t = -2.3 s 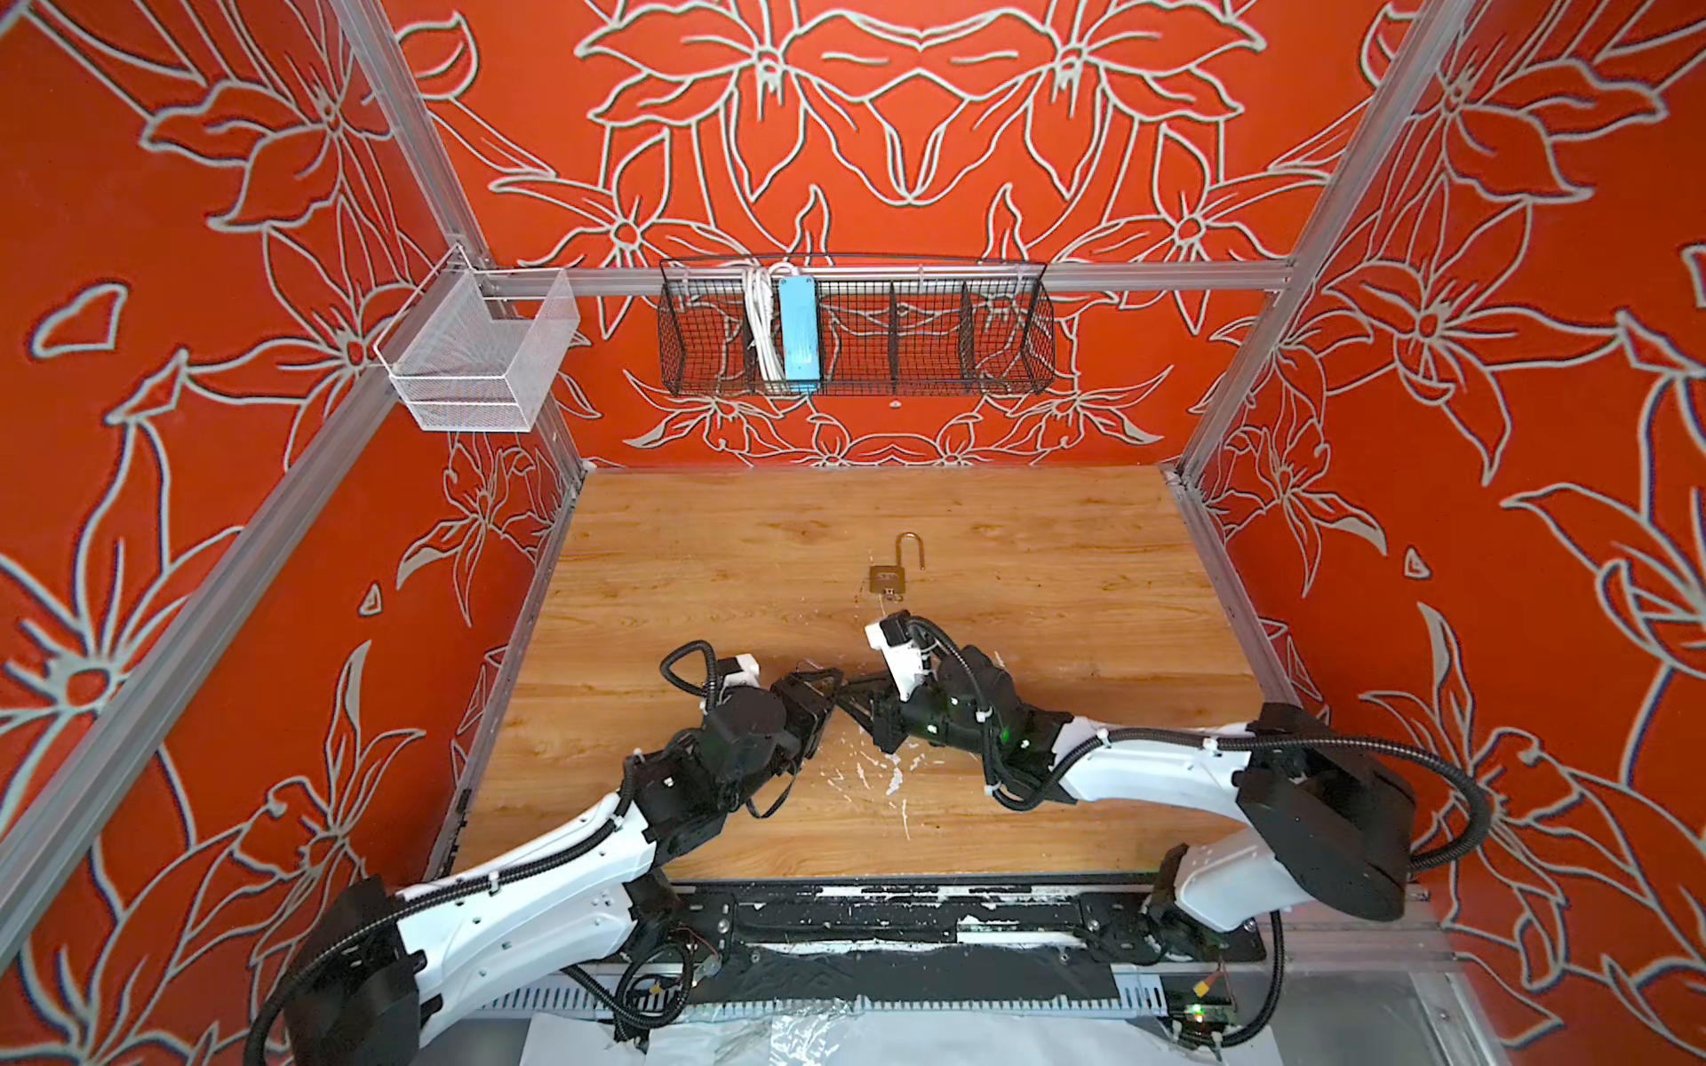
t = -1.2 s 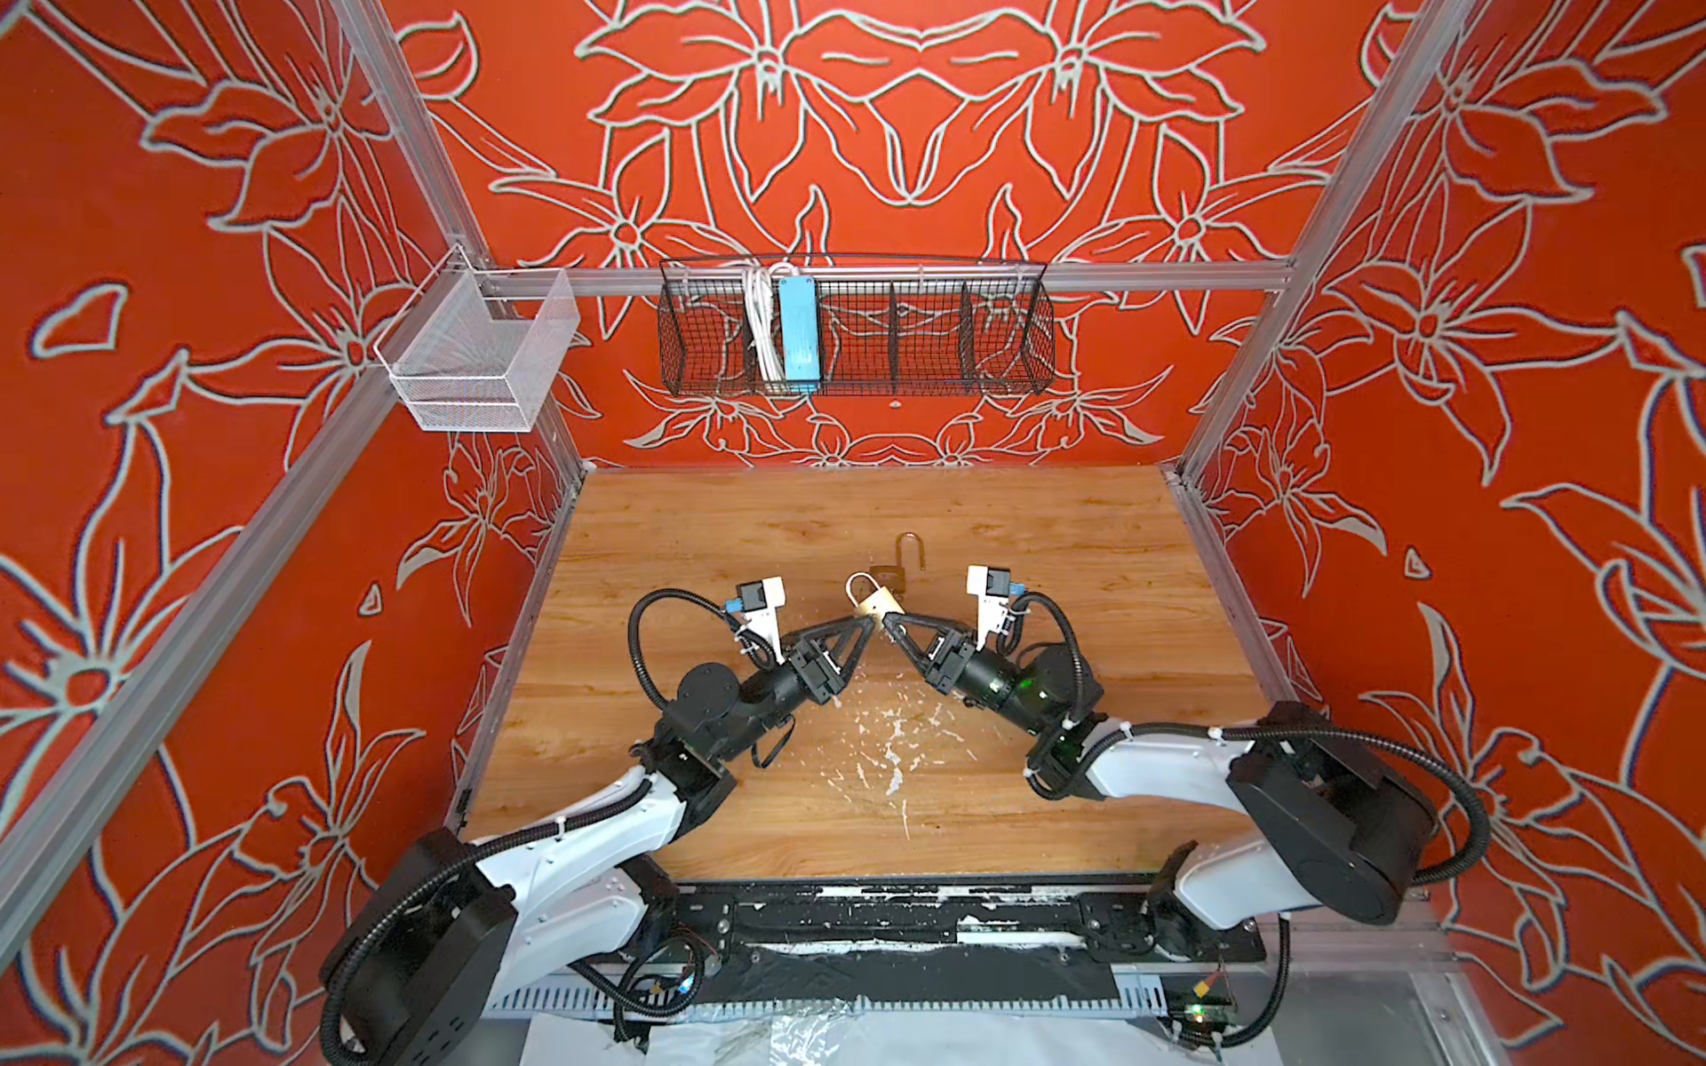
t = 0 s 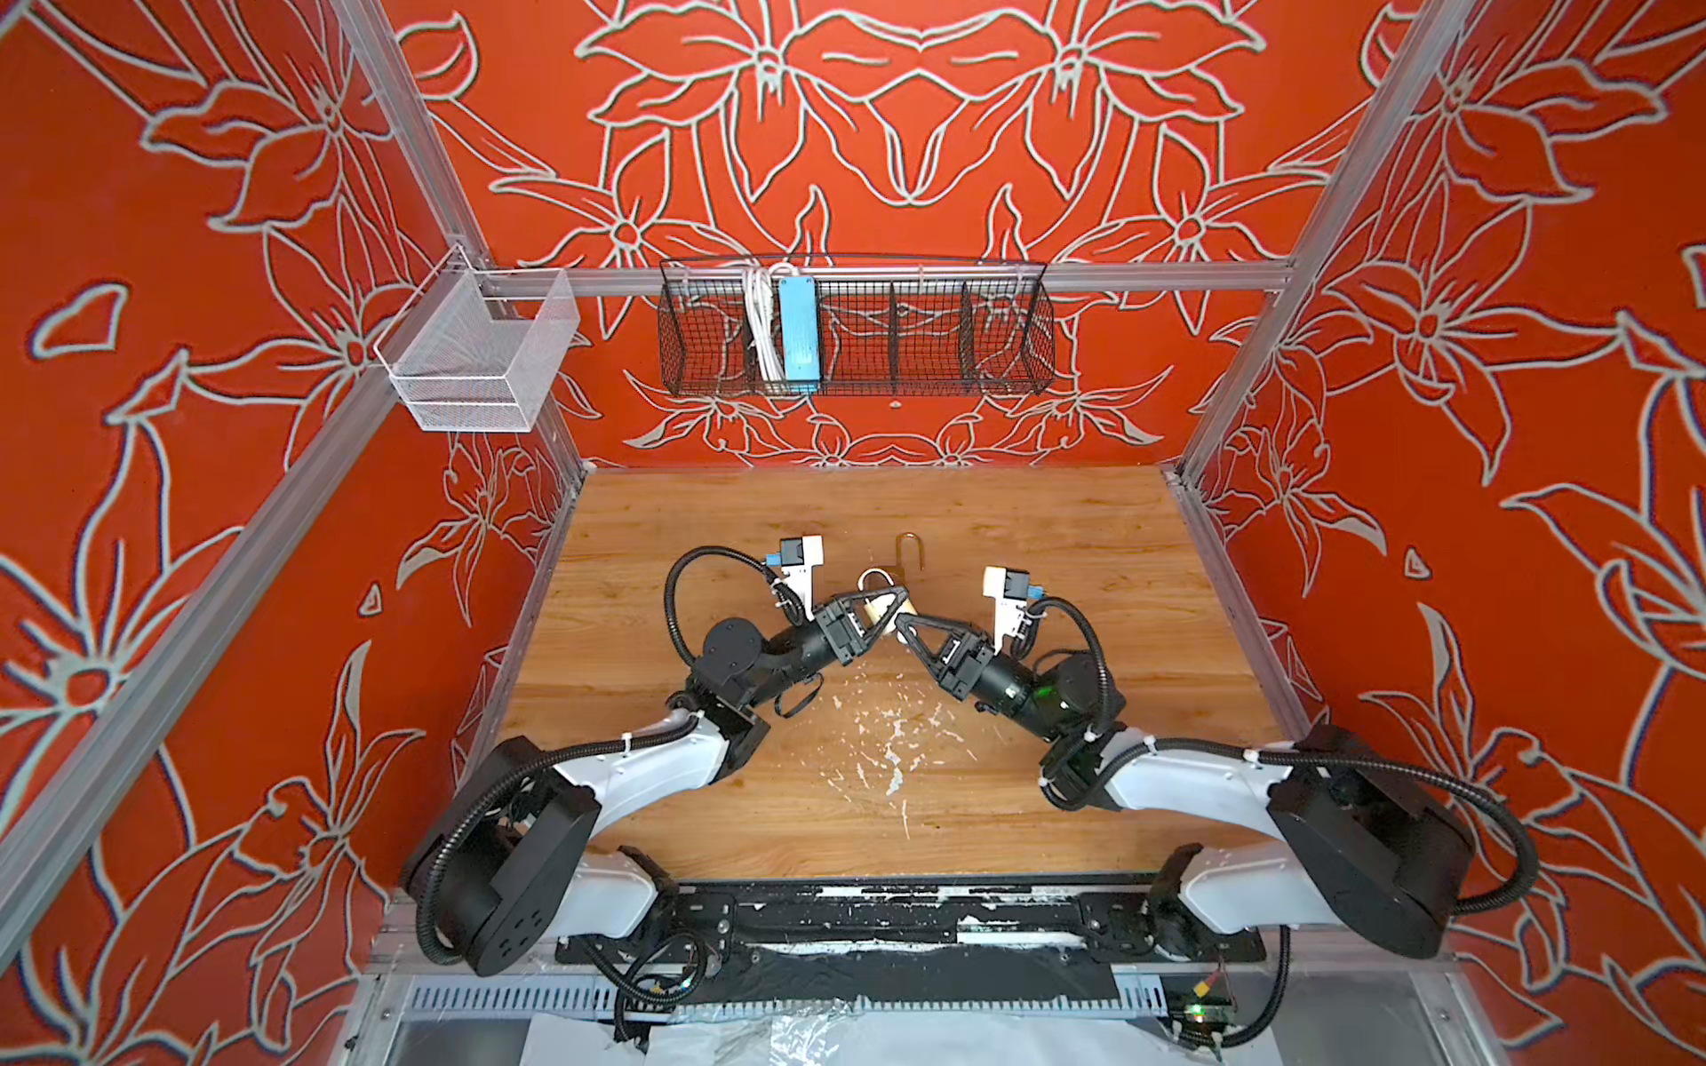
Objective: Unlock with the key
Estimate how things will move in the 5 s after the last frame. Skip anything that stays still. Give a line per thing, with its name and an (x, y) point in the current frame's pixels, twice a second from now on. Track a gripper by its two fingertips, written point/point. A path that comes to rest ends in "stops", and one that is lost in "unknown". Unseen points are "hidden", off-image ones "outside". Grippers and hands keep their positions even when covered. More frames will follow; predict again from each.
small brass padlock: (880, 597) (856, 613) (862, 632) (868, 652) (874, 672) (874, 674) (877, 672) (877, 668) (876, 660) (874, 654) (874, 642)
robot's left gripper: (900, 589)/(903, 589) (876, 604)/(880, 604) (904, 653)/(908, 657) (908, 673)/(913, 679) (900, 671)/(903, 683) (899, 677)/(902, 690) (901, 676)/(904, 688) (904, 672)/(907, 684) (887, 655)/(899, 695) (886, 663)/(891, 678) (877, 646)/(881, 652)
robot's right gripper: (900, 616)/(900, 614) (932, 639)/(944, 628) (900, 649)/(911, 627) (893, 654)/(897, 635) (894, 660)/(896, 636) (886, 662)/(884, 640) (881, 670)/(878, 651) (881, 662)/(880, 657) (881, 637)/(881, 633) (885, 639)/(885, 635) (900, 629)/(913, 589)

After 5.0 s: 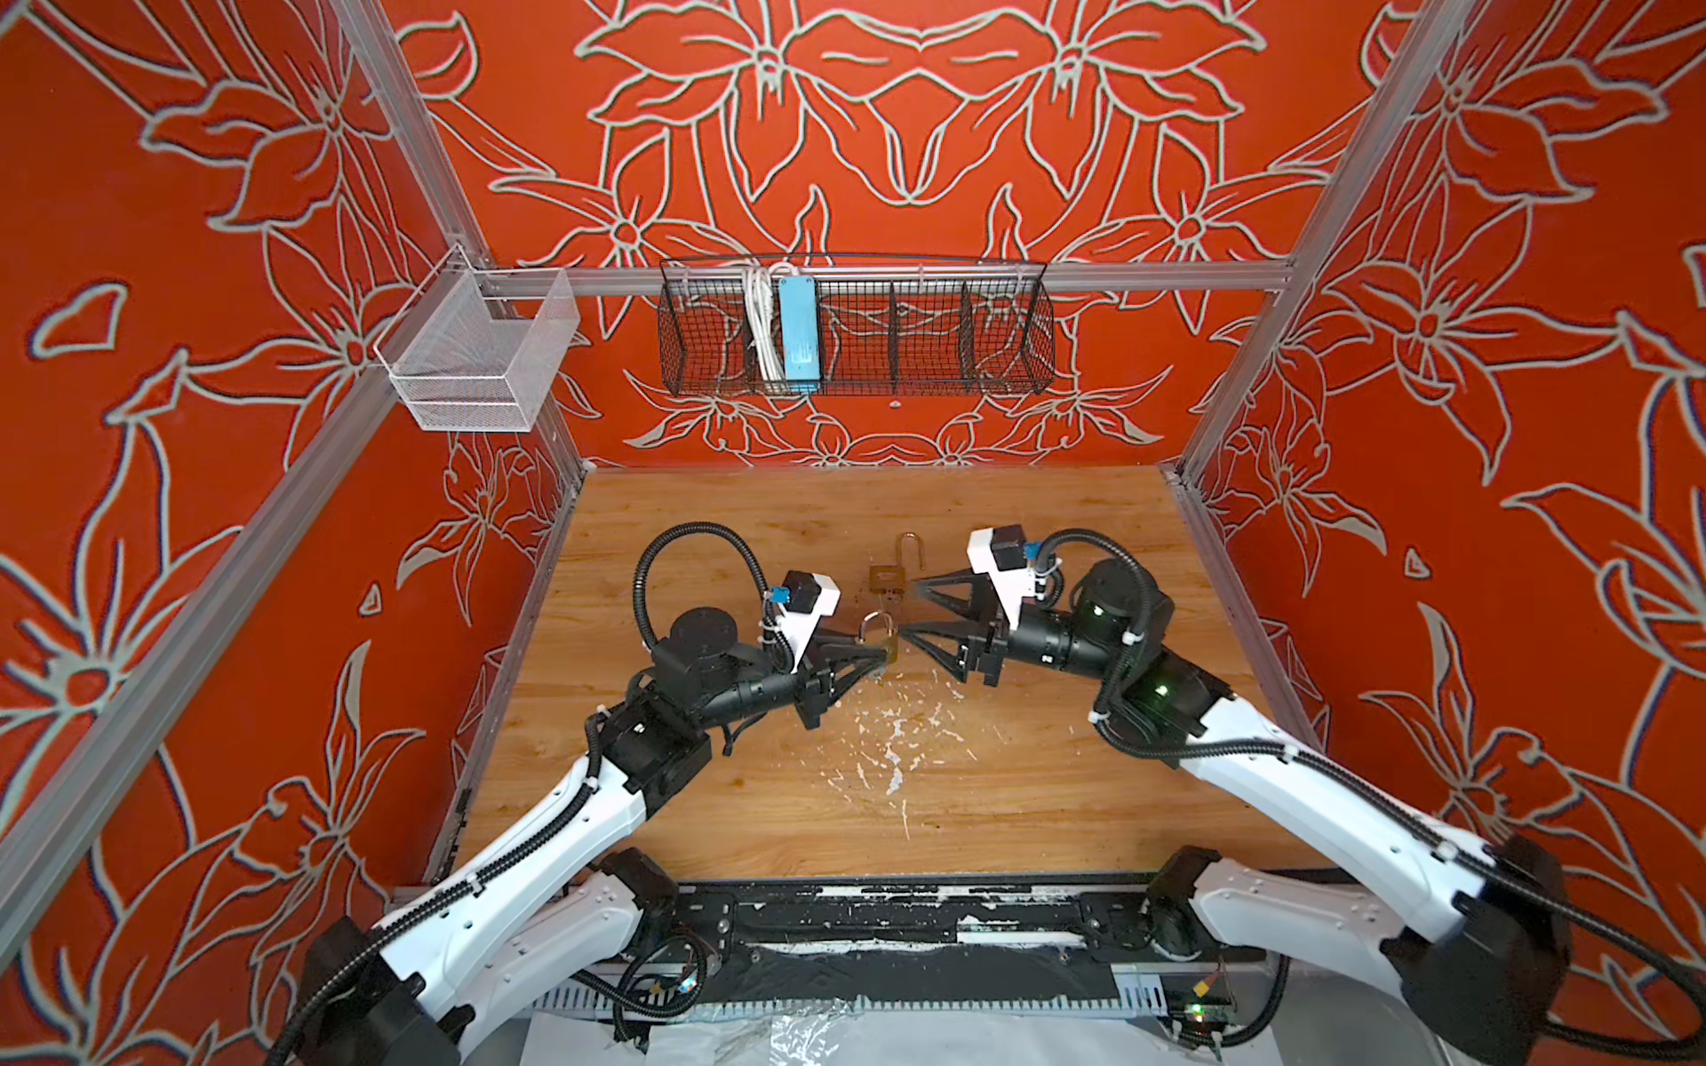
small brass padlock: (874, 642) (818, 653) (824, 650) (824, 648) (824, 648) (824, 648) (823, 648) (820, 647) (817, 644) (819, 645) (850, 660)
robot's left gripper: (877, 646)/(881, 652) (825, 660)/(830, 656) (839, 657)/(843, 651) (840, 654)/(844, 649) (840, 652)/(843, 647) (839, 653)/(842, 648) (838, 655)/(841, 650) (833, 656)/(837, 651) (833, 654)/(837, 651) (821, 652)/(826, 650) (856, 673)/(861, 676)
robot's right gripper: (900, 629)/(913, 589) (911, 677)/(939, 645) (871, 697)/(893, 671) (851, 684)/(866, 666) (852, 680)/(864, 666) (845, 679)/(856, 666) (846, 680)/(854, 670) (844, 681)/(852, 671) (841, 684)/(849, 675) (843, 686)/(861, 666) (883, 641)/(904, 617)

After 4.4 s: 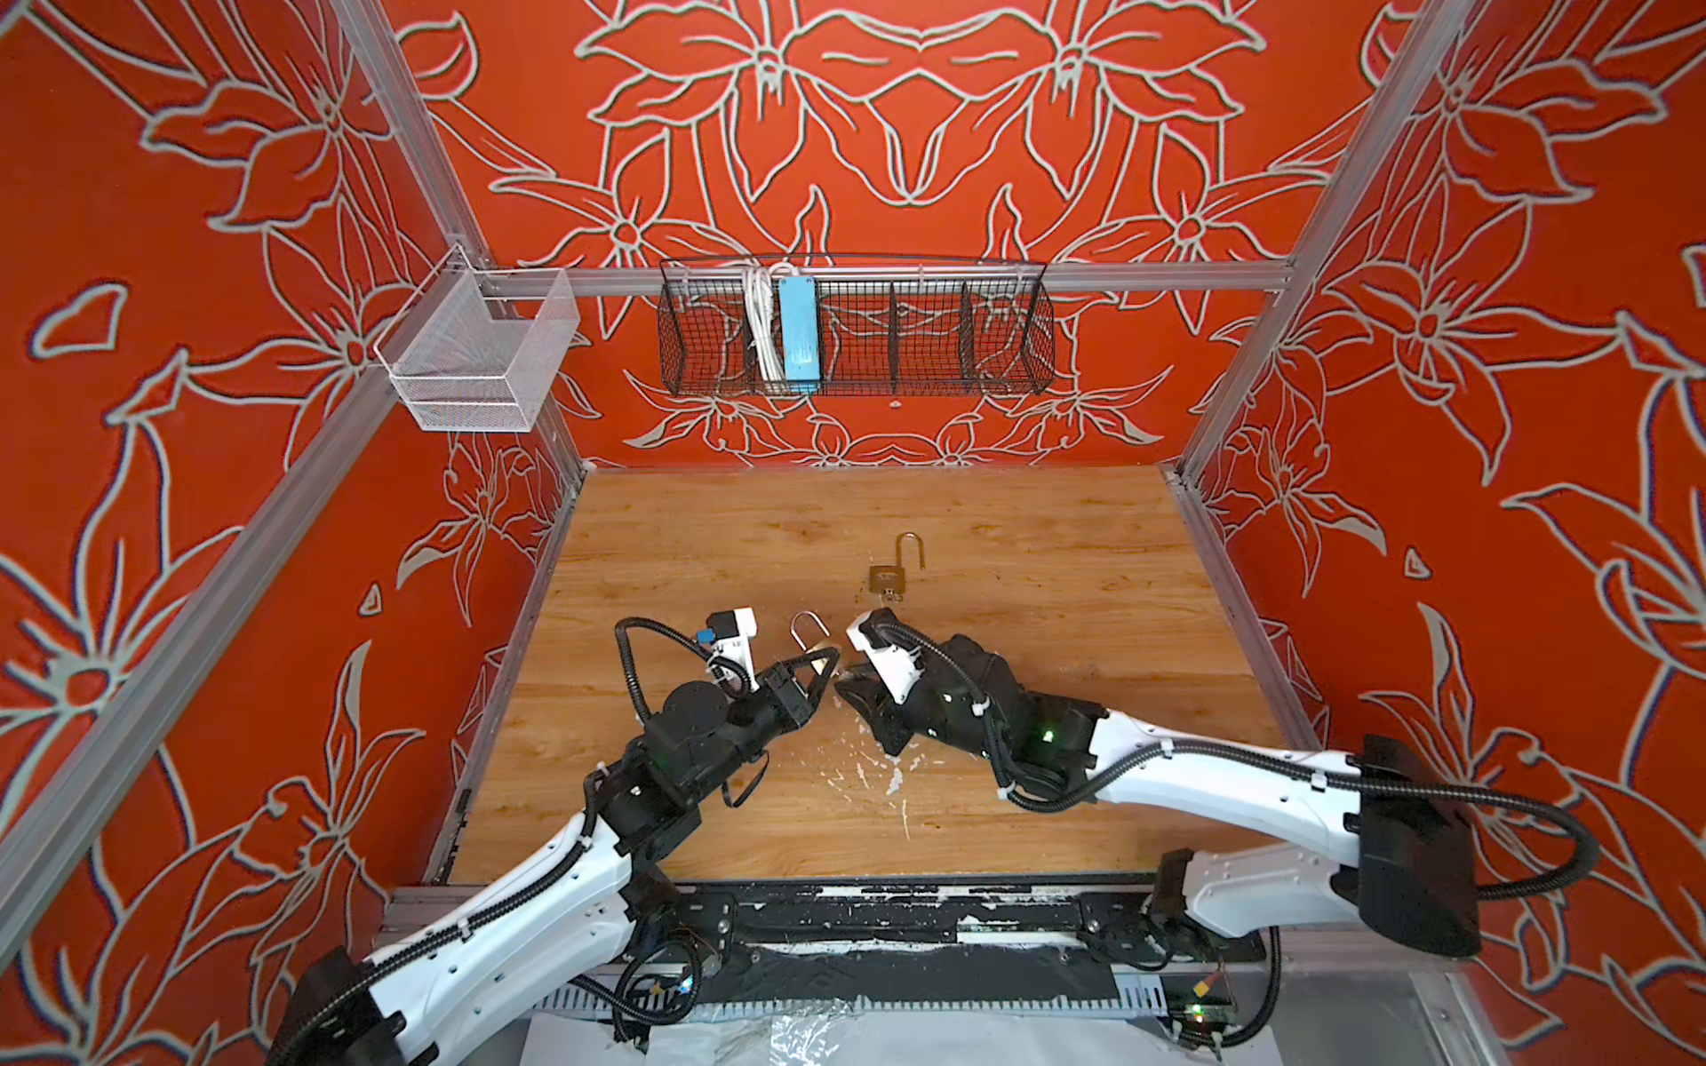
small brass padlock: (813, 642) (844, 657) (869, 669) (866, 664) (856, 661) (880, 680) (887, 681) (892, 675) (896, 672) stops
robot's left gripper: (828, 654)/(832, 652) (845, 671)/(851, 673) (871, 681)/(876, 685) (863, 670)/(868, 674) (850, 672)/(856, 677) (876, 694)/(879, 701) (882, 694)/(883, 701) (890, 684)/(892, 691) stops
robot's right gripper: (837, 685)/(849, 672) (893, 636)/(917, 615) (857, 646)/(866, 628) (860, 623)/(862, 621) (907, 612)/(925, 599) (931, 612)/(932, 595) (926, 641)/(918, 617) (892, 661)/(883, 633) (913, 646)/(915, 614) stops

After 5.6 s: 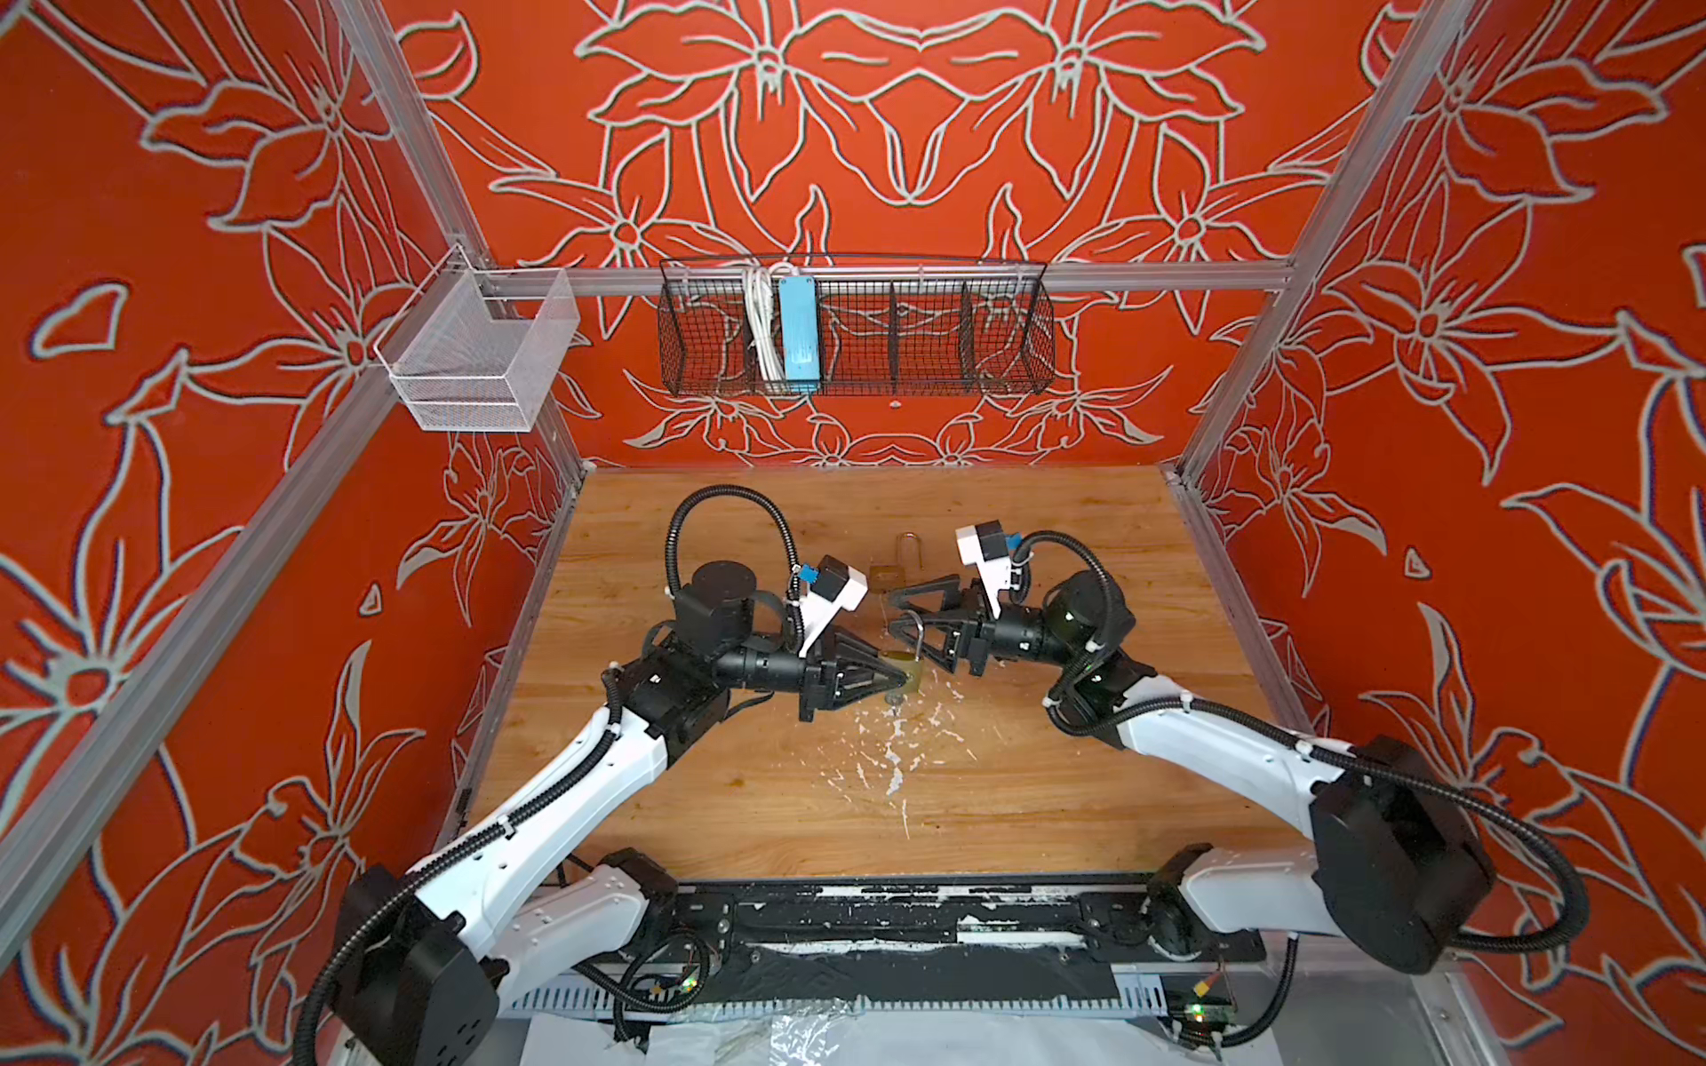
small brass padlock: (906, 658) (894, 626) (868, 593) (848, 568) (863, 554) (843, 551) (826, 568) (810, 570) stops
small silver key: (896, 698) (881, 661) hidden hidden hidden hidden (824, 587) (808, 589) stops
robot's left gripper: (900, 671)/(902, 677) (887, 632)/(891, 638) (856, 605)/(863, 610) (836, 582)/(843, 582) (868, 564)/(873, 562) (839, 553)/(844, 550) (819, 568)/(824, 565) (794, 577)/(812, 568) (718, 574)/(775, 561) (636, 682)/(701, 671) (659, 645)/(720, 640)
robot's right gripper: (891, 622)/(892, 596) (909, 587)/(931, 570) (923, 595)/(949, 581) (956, 670)/(1003, 638) (933, 686)/(975, 641) (931, 678)/(973, 633) (934, 672)/(978, 630) (936, 669)/(982, 628) (971, 642)/(1027, 617) (1068, 626)/(1142, 628) (1120, 662)/(1197, 674)

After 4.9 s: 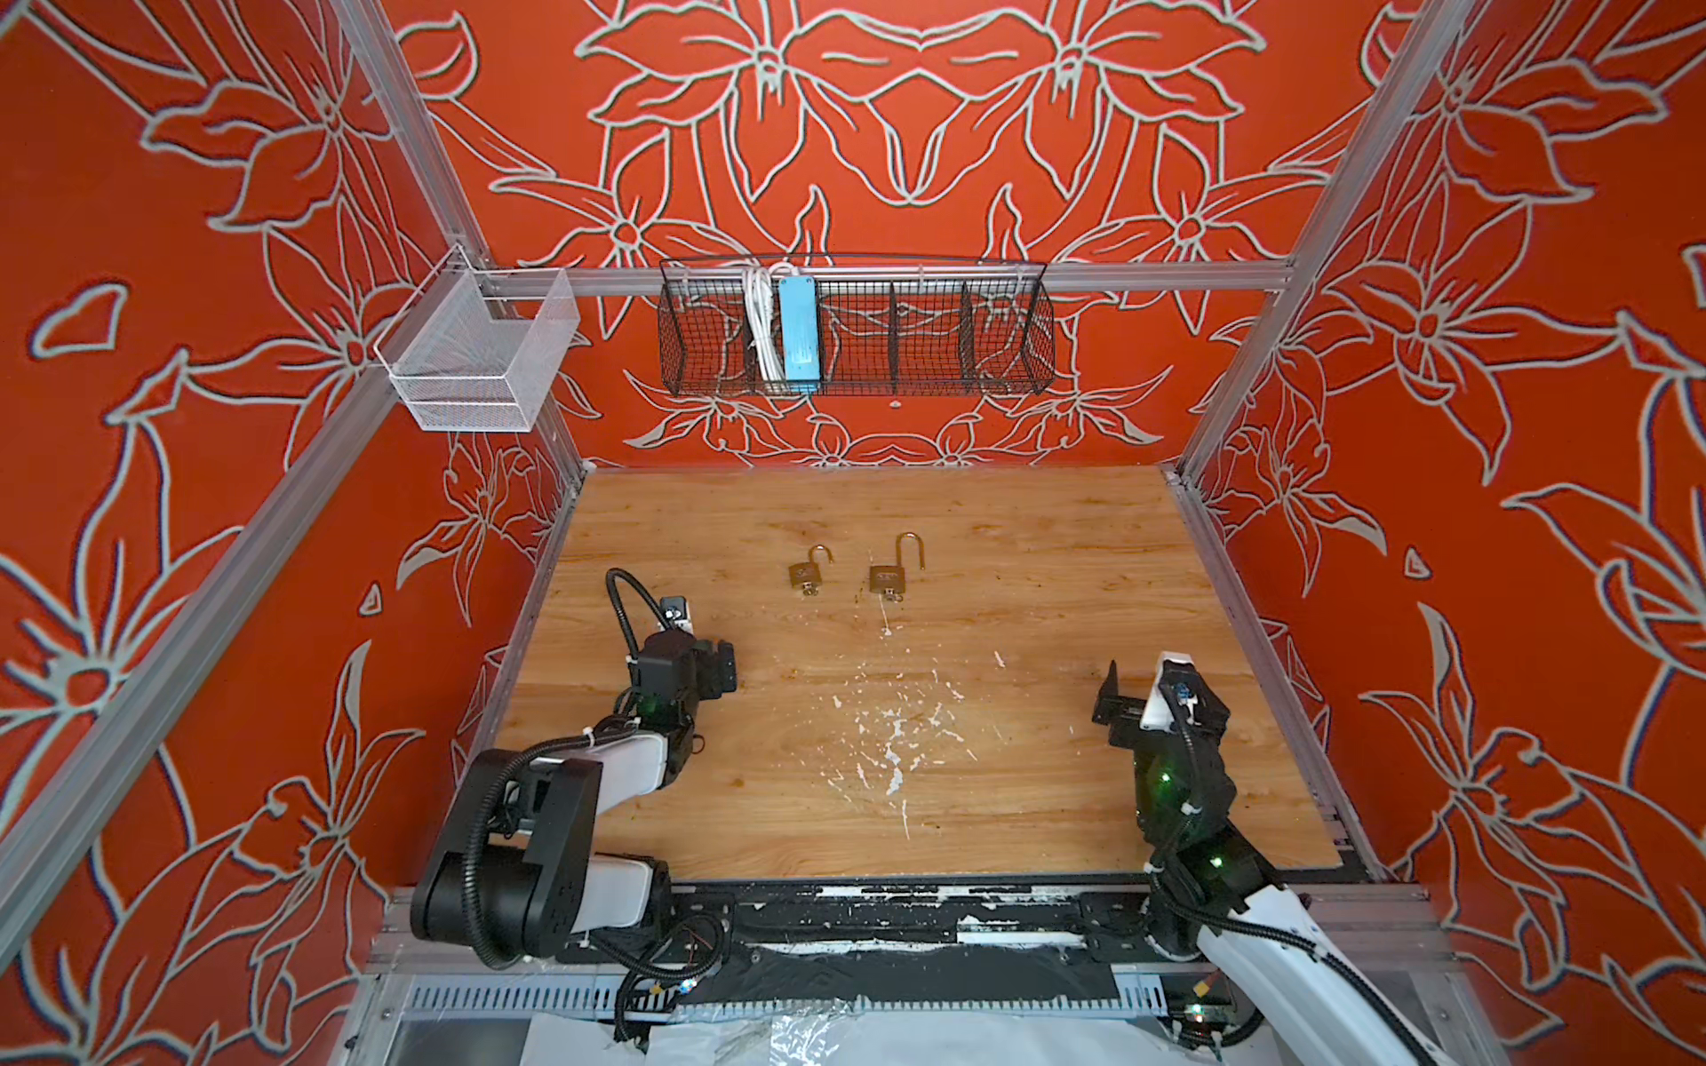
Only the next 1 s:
robot's right gripper: (1118, 664)/(1195, 676) (1088, 643)/(1156, 645) (1069, 619)/(1128, 613)

